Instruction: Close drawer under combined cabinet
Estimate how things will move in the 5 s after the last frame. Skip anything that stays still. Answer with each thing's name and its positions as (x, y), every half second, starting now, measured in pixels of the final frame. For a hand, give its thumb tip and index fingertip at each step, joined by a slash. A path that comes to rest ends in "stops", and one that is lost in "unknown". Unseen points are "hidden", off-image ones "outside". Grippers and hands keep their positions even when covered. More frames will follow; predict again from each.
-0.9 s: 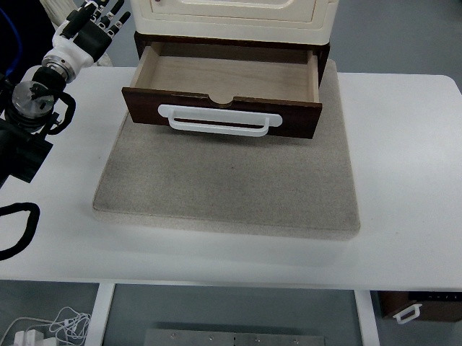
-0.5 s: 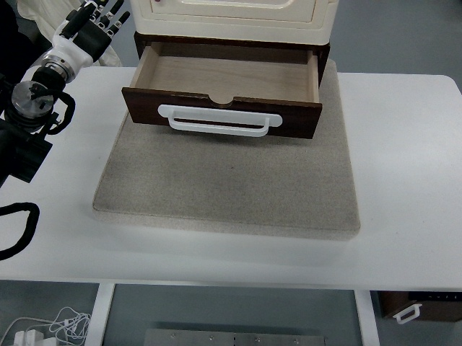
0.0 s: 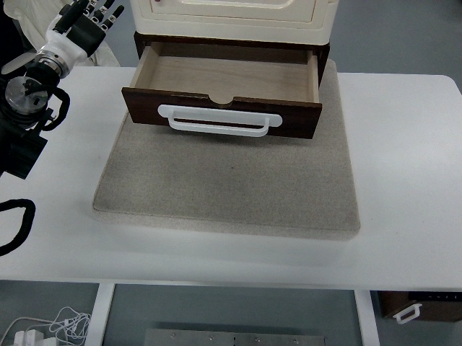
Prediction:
black and white robot hand: (84, 1)/(92, 0) (79, 0)/(88, 0) (80, 0)/(89, 0) outside outside outside (239, 13)/(253, 3) (213, 140)/(251, 107) (202, 207)/(251, 163) (205, 191)/(247, 149) (205, 179)/(243, 138)

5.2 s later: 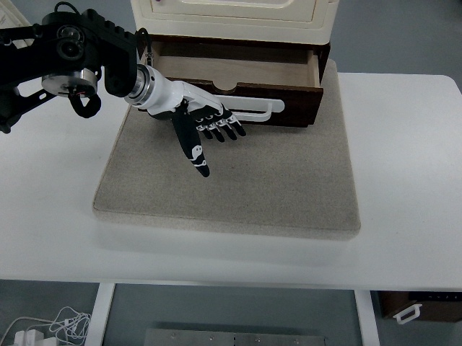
dark wooden drawer with white handle: (227, 82) (228, 74) (229, 70) (230, 66) stops
black and white robot hand: (206, 175)/(244, 135) (207, 154)/(238, 113) (211, 143)/(237, 102) (209, 134)/(232, 94) (205, 125)/(225, 85) outside outside outside outside outside outside

